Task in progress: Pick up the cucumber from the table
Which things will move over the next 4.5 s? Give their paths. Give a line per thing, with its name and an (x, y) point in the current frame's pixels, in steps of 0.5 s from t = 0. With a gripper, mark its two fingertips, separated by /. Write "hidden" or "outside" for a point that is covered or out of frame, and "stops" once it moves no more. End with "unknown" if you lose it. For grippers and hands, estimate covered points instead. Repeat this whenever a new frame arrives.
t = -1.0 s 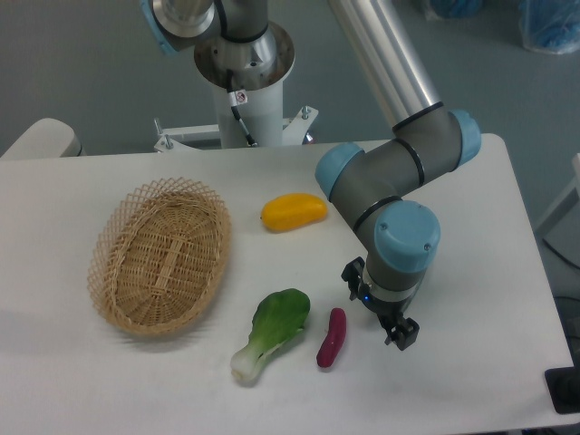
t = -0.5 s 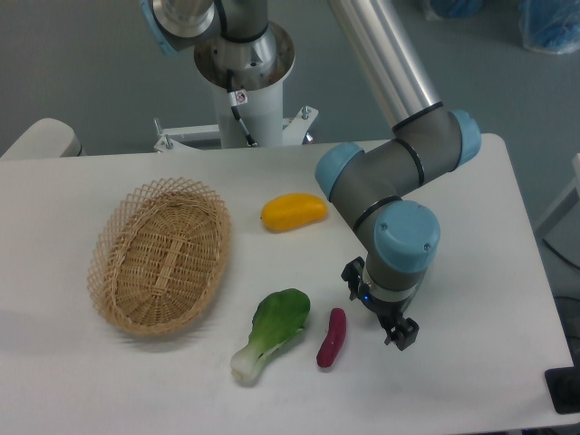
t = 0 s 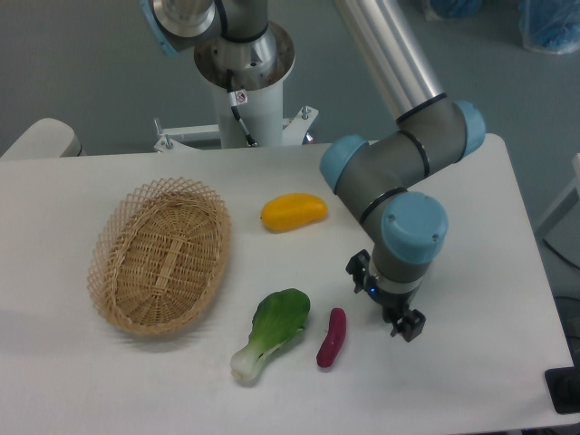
dark green cucumber: hidden hidden (401, 295) (401, 295) (401, 292) (408, 285) (405, 293) (389, 309) (382, 312) (379, 313)
gripper: (392, 332)/(359, 292) (420, 306)/(384, 271) (419, 308)/(383, 274) (415, 310)/(381, 279) (402, 301)/(394, 294) (413, 290)/(407, 285) (412, 294)/(407, 288) (392, 317)/(387, 311) (385, 319)/(379, 312) (387, 319)/(382, 313)

